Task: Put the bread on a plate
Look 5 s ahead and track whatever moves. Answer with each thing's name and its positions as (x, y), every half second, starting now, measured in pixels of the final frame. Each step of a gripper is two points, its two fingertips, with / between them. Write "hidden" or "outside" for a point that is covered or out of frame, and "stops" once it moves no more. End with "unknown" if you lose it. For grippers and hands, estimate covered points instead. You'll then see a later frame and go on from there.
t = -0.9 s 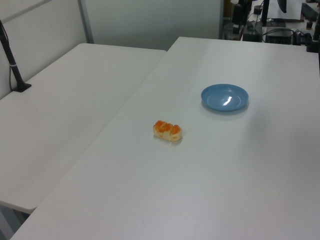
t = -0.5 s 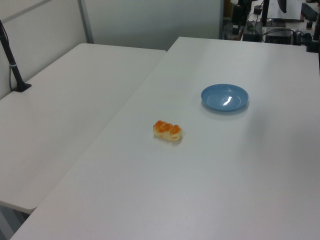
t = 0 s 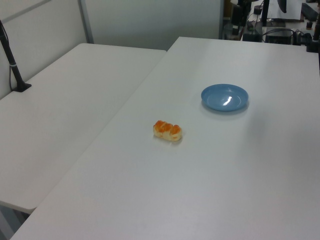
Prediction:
bread roll: (167, 131) (167, 131) (167, 131) (167, 131) (167, 131) (167, 131) (167, 131) (167, 131) (167, 130) (168, 116) (186, 82)
gripper: (242, 27)/(235, 35) (237, 36)/(231, 45) (219, 62)/(213, 73) (208, 79)/(200, 89) (197, 99)/(184, 107) (185, 116)/(173, 124) (179, 123)/(166, 132) (178, 126)/(167, 136) (175, 130)/(170, 135) (172, 119)/(167, 123) (192, 81)/(187, 85)

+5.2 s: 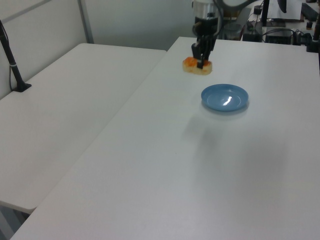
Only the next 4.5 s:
bread roll: (197, 66) (215, 62) (221, 73) (225, 85) (223, 93) (222, 96) stops
gripper: (204, 65)/(200, 69) (226, 57)/(222, 60) (228, 75)/(225, 78) (232, 84)/(229, 87) (229, 92)/(226, 96) (231, 89)/(223, 99) (239, 61)/(230, 70) (246, 17)/(236, 25) (243, 18)/(235, 27) (238, 26)/(231, 35)

